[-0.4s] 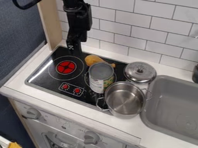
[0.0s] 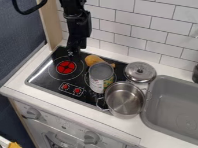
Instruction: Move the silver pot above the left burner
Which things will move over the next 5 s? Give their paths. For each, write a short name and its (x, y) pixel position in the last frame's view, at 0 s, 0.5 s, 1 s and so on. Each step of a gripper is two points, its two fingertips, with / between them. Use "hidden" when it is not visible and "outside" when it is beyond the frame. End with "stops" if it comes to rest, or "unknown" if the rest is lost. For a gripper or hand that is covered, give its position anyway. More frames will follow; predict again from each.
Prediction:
silver pot: (125, 100) (125, 100) (125, 100) (125, 100) (125, 100) (125, 100) (124, 92) (121, 75) (118, 57) (82, 42) (65, 45)
black robot gripper: (72, 61)/(79, 59) (83, 79)/(90, 74) (94, 97)/(101, 89) (105, 114)/(111, 104) (110, 118)/(114, 109) (112, 119)/(115, 112) (113, 112)/(115, 107) (109, 94)/(111, 89) (105, 75)/(107, 72) (78, 56)/(79, 53) (65, 57)/(66, 54)

